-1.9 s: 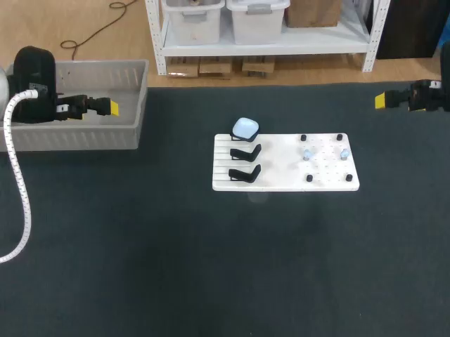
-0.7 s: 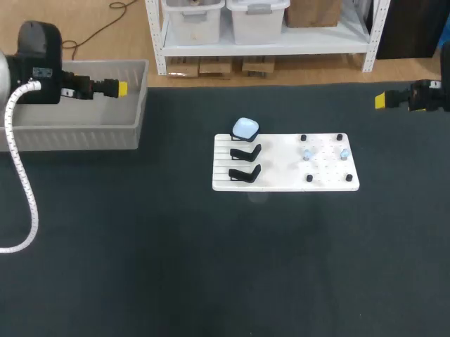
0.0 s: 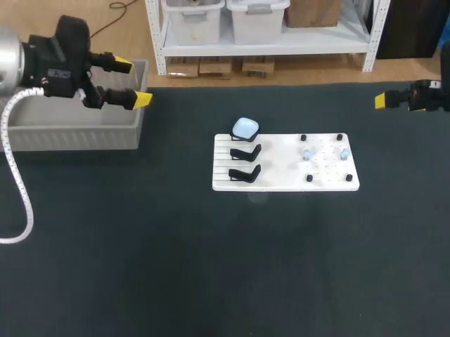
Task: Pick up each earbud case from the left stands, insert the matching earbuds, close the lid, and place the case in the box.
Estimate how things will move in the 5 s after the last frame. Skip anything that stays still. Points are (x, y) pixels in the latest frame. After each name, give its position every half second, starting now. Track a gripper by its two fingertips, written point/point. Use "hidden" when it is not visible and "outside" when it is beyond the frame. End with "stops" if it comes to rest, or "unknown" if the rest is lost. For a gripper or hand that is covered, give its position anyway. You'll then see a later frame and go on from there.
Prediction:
robot's left gripper: (131, 69)/(148, 97) (161, 80)/(162, 109) (187, 93)/(185, 122) (200, 103)/(198, 129) (209, 110)/(207, 135) (220, 109)/(217, 134) (231, 114)/(228, 137) (237, 118)/(235, 139) (242, 120)/(240, 138) stops

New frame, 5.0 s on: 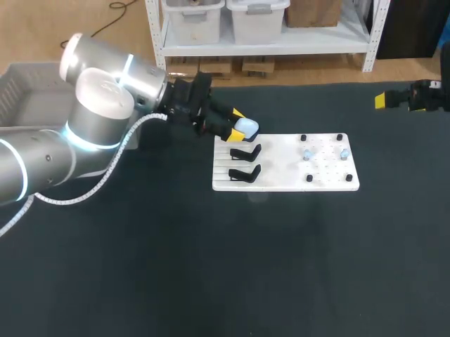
light blue earbud case: (245, 128) (247, 127) (247, 125) (241, 117) (236, 103) (227, 99) (225, 99) (224, 105) (223, 116) stops
robot's left gripper: (244, 121)/(243, 136) (245, 123)/(244, 134) (246, 124)/(246, 131) (240, 116)/(239, 123) (236, 98)/(234, 105) (227, 95)/(226, 103) (225, 97)/(225, 105) (225, 103)/(226, 111) (224, 115)/(224, 123) stops
robot's right gripper: (378, 105)/(409, 107) (378, 105)/(409, 107) (378, 105)/(409, 107) (378, 105)/(409, 107) (378, 105)/(409, 107) (378, 105)/(409, 107) (378, 105)/(409, 107) (372, 110)/(403, 110) (333, 124)/(365, 120) (304, 142)/(338, 136) (257, 138)/(293, 129)

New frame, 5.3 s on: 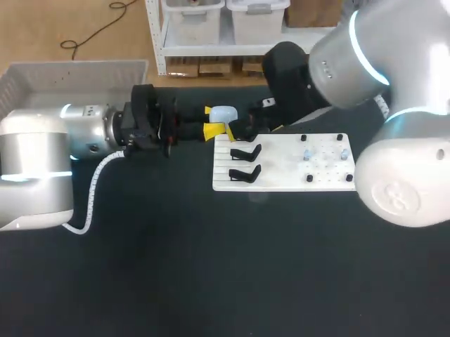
robot's right gripper: (233, 137)/(270, 128) (229, 133)/(265, 125) (228, 131)/(263, 124) (226, 129)/(262, 122) (226, 126)/(262, 120) (226, 120)/(262, 112) (235, 103)/(273, 92) (299, 118)/(342, 104) (336, 149)/(378, 134) (343, 155)/(362, 147) (340, 156)/(359, 149)

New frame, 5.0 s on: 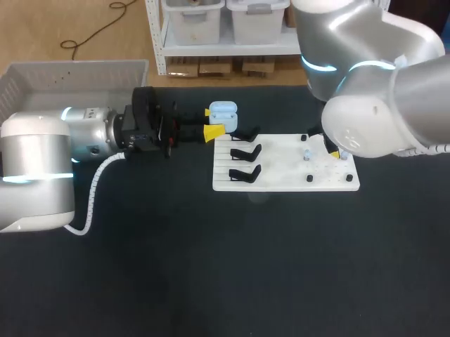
light blue earbud: (345, 154) hidden hidden hidden hidden hidden (324, 144) (282, 122) (252, 114) (245, 113) (239, 113)
robot's right gripper: (340, 156)/(359, 149) (339, 159)/(356, 153) (340, 157)/(354, 152) (341, 157)/(354, 152) (344, 157)/(351, 154) (339, 151)/(346, 148) (321, 147)/(330, 145) (280, 125)/(289, 124) (251, 117)/(259, 116) (246, 110)/(255, 109) (237, 114)/(246, 114)

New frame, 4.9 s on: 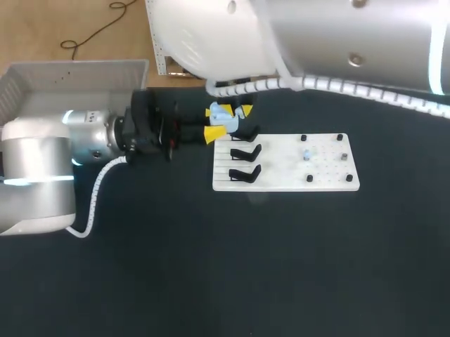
light blue earbud case: (224, 118) (227, 124) (231, 126) stops
light blue earbud: (240, 112) (236, 114) (234, 117) (233, 117) (231, 117) (232, 118) (232, 118) (231, 119) (231, 120) stops
robot's left gripper: (225, 118)/(224, 127) (228, 125)/(228, 134) (231, 126)/(231, 135) stops
robot's right gripper: (238, 114)/(247, 114) (235, 115)/(243, 116) (234, 118)/(242, 119) (233, 118)/(241, 119) (229, 119)/(237, 121) (233, 119)/(240, 121) (233, 119)/(240, 121) (232, 120)/(239, 122) (232, 121)/(239, 123) (233, 124)/(240, 126) (234, 124)/(241, 126)

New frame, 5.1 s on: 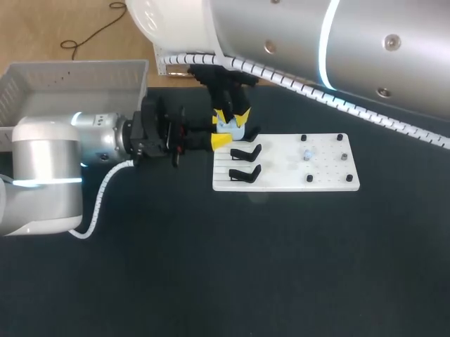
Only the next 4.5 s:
light blue earbud: (307, 154) (307, 154) (307, 154) (307, 154) (307, 154) (307, 154) (307, 154) (306, 154) (305, 152) (304, 137)
robot's right gripper: (231, 122)/(242, 125) (224, 113)/(248, 117) (273, 127)/(294, 128) (311, 135)/(330, 139) (311, 150)/(327, 157) (301, 151)/(318, 157) (300, 153)/(315, 159) (302, 155)/(312, 159) (303, 155)/(310, 158) (303, 142)/(310, 146)

